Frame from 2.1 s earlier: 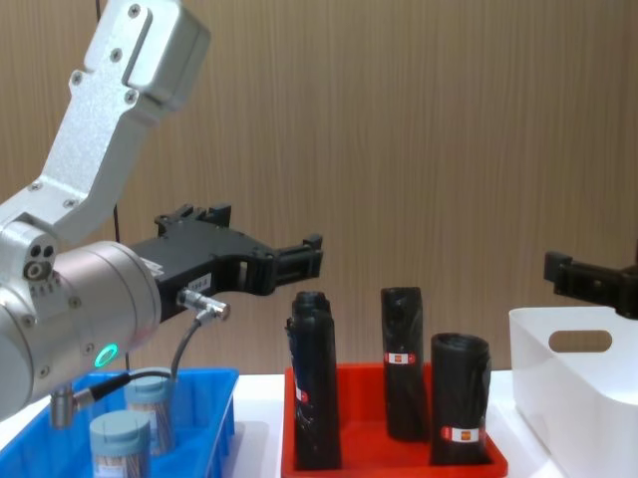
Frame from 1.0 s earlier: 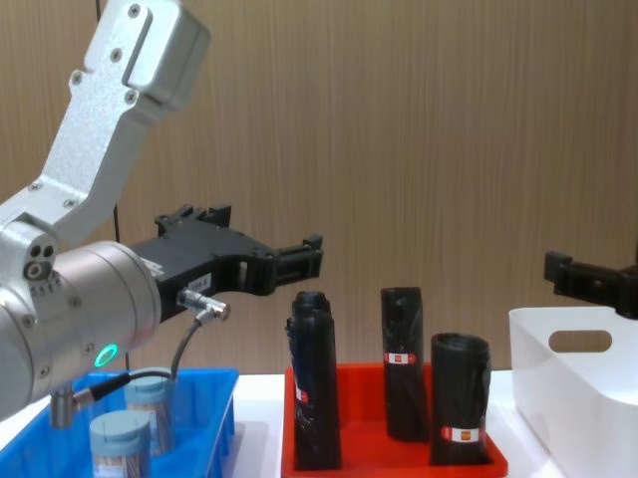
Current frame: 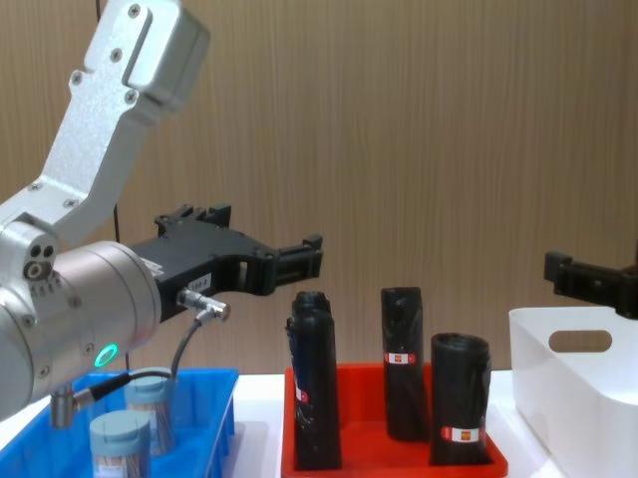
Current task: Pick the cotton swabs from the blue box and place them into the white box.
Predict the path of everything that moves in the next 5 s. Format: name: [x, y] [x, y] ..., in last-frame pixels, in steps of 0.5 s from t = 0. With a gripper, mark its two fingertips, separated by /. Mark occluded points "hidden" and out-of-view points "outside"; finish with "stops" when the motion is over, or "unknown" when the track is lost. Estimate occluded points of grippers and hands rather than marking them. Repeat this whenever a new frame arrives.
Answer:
left gripper: [315, 255]/[223, 216] [315, 255]/[223, 216] [310, 256]/[219, 216] [285, 264]/[197, 225] [244, 277]/[156, 246] [188, 297]/[97, 280] [149, 328]/[57, 323] [127, 365]/[36, 367] [131, 389]/[44, 390] [148, 406]/[65, 403] [168, 424]/[89, 417]

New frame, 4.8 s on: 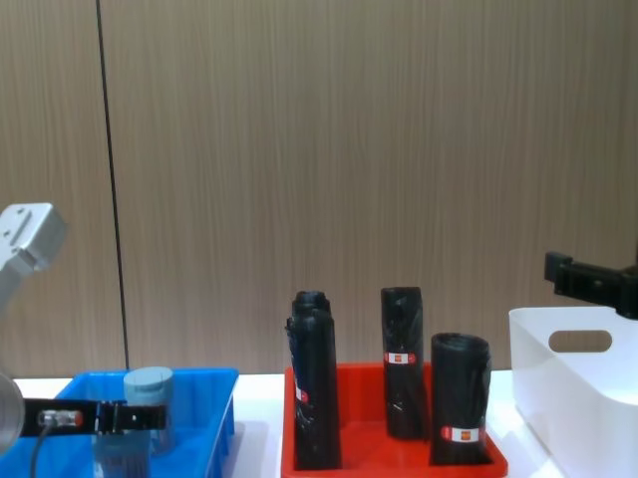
clear swab jar with blue lid: [121, 458] [124, 458] [133, 457] [129, 424] [140, 367] [180, 295] [226, 239] [282, 218] [334, 199] [359, 192] [377, 189]
left gripper: [161, 417]/[81, 411] [174, 432]/[100, 423] [170, 435]/[114, 426] [163, 402]/[112, 394] [173, 344]/[123, 338] [209, 268]/[163, 263] [251, 208]/[206, 205] [305, 180]/[261, 181] [353, 154]/[311, 160] [378, 144]/[337, 153] [397, 139]/[358, 150]

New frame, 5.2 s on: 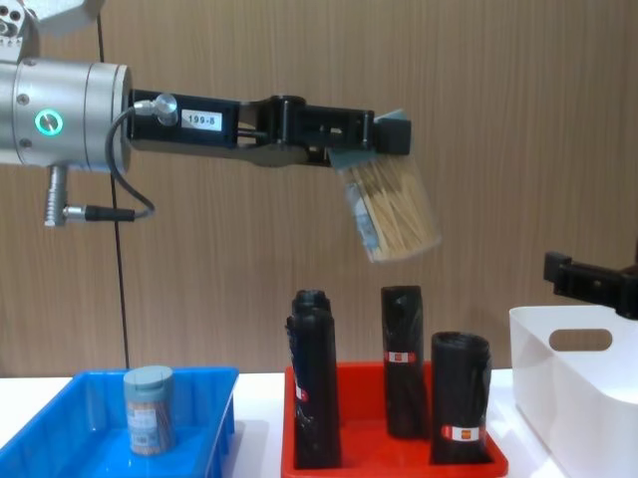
right gripper: [550, 267]/[636, 249] [541, 263]/[617, 236] [531, 259]/[595, 223] [525, 252]/[575, 213] [524, 239]/[556, 208] [502, 230]/[522, 206] [475, 221]/[484, 204] [444, 213]/[451, 202] [419, 210]/[437, 197] [401, 212]/[436, 196] [391, 216]/[424, 198]

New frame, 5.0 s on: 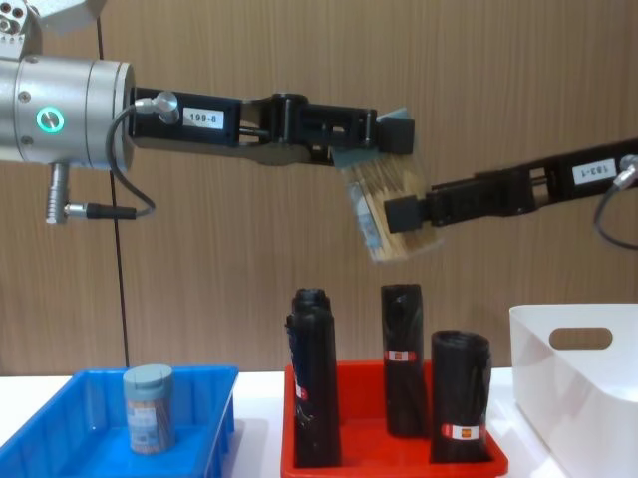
clear swab jar with blue lid: [388, 186] [386, 185] [384, 180] [382, 175] [386, 173] [405, 180] [438, 195] [480, 207] [522, 219] [560, 238] [593, 261]
right gripper: [391, 216]/[424, 198] [382, 214]/[398, 200] [379, 209]/[395, 195] [376, 202]/[392, 189] [381, 201]/[396, 188] [401, 208]/[416, 195] [432, 222]/[448, 209] [472, 234]/[488, 220] [512, 245]/[529, 231] [545, 262]/[564, 249] [574, 283]/[596, 271]

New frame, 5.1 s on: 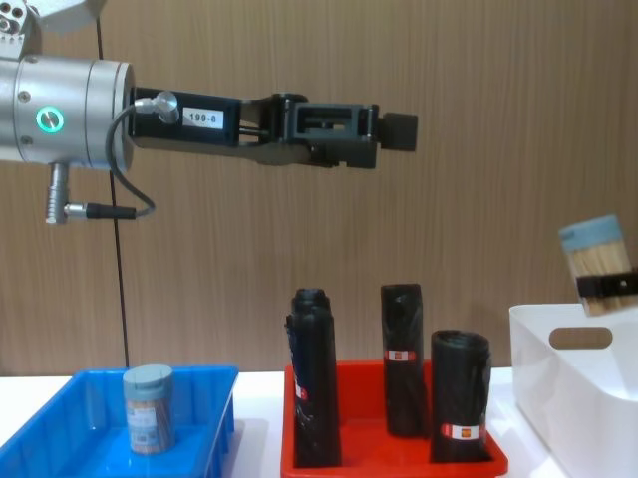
clear swab jar with blue lid: [600, 266] [634, 330] [628, 360] [621, 389] [620, 395] stops
left gripper: [412, 132]/[370, 154] [412, 132]/[370, 154] [412, 132]/[370, 154] [412, 132]/[370, 154] [412, 132]/[370, 154] [412, 132]/[370, 154] [412, 139]/[369, 159] [413, 146]/[368, 164] [409, 203]/[354, 199] [396, 239]/[332, 223] [379, 259]/[308, 233]
right gripper: [580, 287]/[602, 276] [612, 344]/[636, 333] [612, 351]/[636, 339] [612, 358]/[636, 346] [610, 332]/[636, 322] [610, 288]/[636, 281] [607, 273]/[636, 267] [604, 265]/[636, 260] [578, 280]/[636, 273] [558, 287]/[633, 270] [549, 281]/[633, 264]

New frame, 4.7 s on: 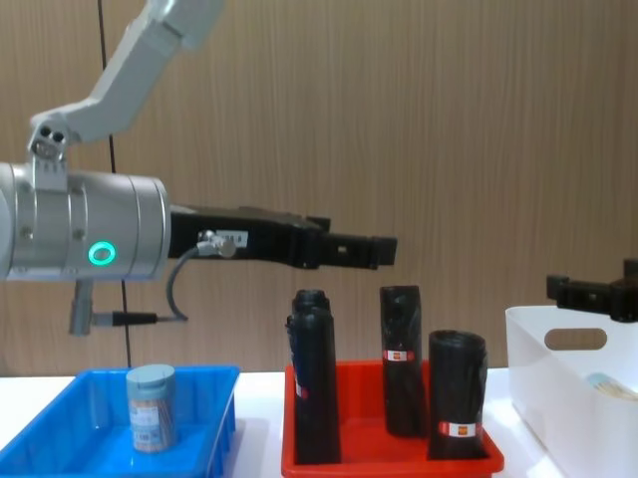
left gripper: [391, 251]/[324, 230] [371, 264]/[297, 234] [349, 266]/[268, 230] [325, 259]/[237, 220] [318, 256]/[228, 217] stops
right gripper: [551, 288]/[629, 271] [548, 277]/[635, 260] [550, 268]/[636, 251] [550, 267]/[636, 249] [546, 271]/[634, 253] [542, 277]/[630, 258] [520, 302]/[603, 281] [493, 333]/[567, 313] [467, 363]/[534, 343] [459, 372]/[523, 355] [455, 369]/[518, 355]

